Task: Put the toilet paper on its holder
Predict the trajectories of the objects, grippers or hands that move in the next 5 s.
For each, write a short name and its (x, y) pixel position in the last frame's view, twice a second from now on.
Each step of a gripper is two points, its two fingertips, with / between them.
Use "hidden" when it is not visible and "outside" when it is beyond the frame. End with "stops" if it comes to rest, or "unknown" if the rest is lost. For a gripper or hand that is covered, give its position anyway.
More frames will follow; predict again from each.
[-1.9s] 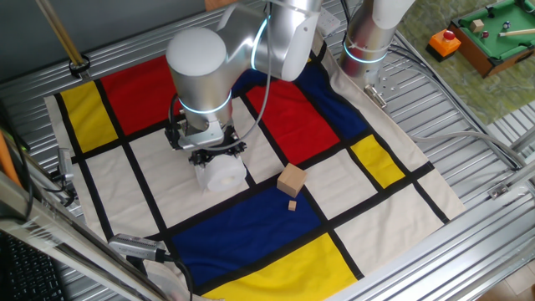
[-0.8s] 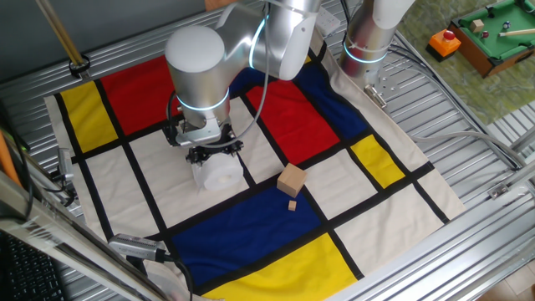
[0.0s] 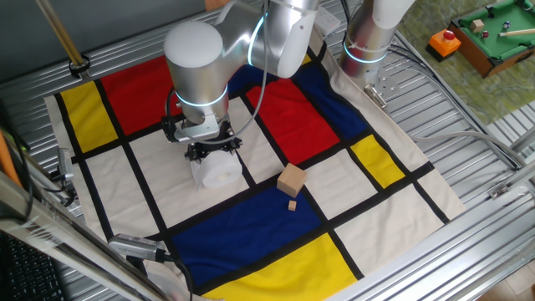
white toilet paper roll: (217, 167) (217, 166) (217, 165) (217, 164) (217, 162) (217, 160) (217, 157) stops
gripper: (231, 153)/(201, 161) (230, 152)/(201, 161) (230, 150)/(201, 158) (231, 149)/(201, 157) (231, 147)/(202, 155) (230, 145)/(202, 154) (230, 143)/(202, 152) stops

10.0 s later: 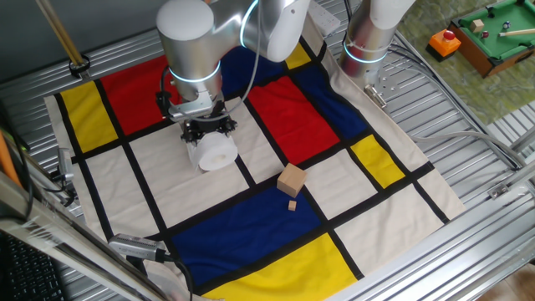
white toilet paper roll: (212, 150) (212, 150) (212, 150) (212, 150) (211, 150) (211, 149) (210, 147) (210, 146) (210, 144) (209, 140) (208, 138)
gripper: (226, 136)/(197, 144) (226, 136)/(197, 144) (226, 136)/(197, 144) (226, 136)/(197, 144) (227, 137)/(197, 142) (226, 137)/(197, 143) (226, 136)/(197, 143) (224, 134)/(195, 141) (224, 130)/(195, 138) (223, 126)/(194, 134) (222, 124)/(193, 132)

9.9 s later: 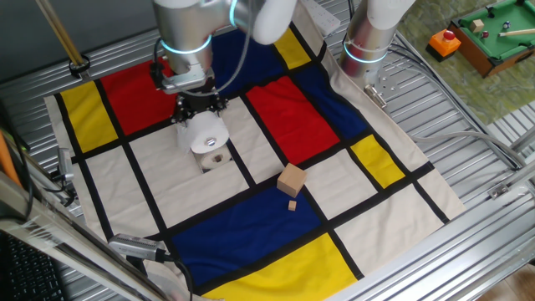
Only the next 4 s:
gripper: (217, 117)/(188, 126) (217, 116)/(187, 127) (218, 115)/(187, 127) (218, 115)/(187, 127) (218, 115)/(187, 127) (217, 118)/(182, 129) (217, 123)/(180, 128) (215, 132)/(187, 124) (220, 139)/(200, 122)

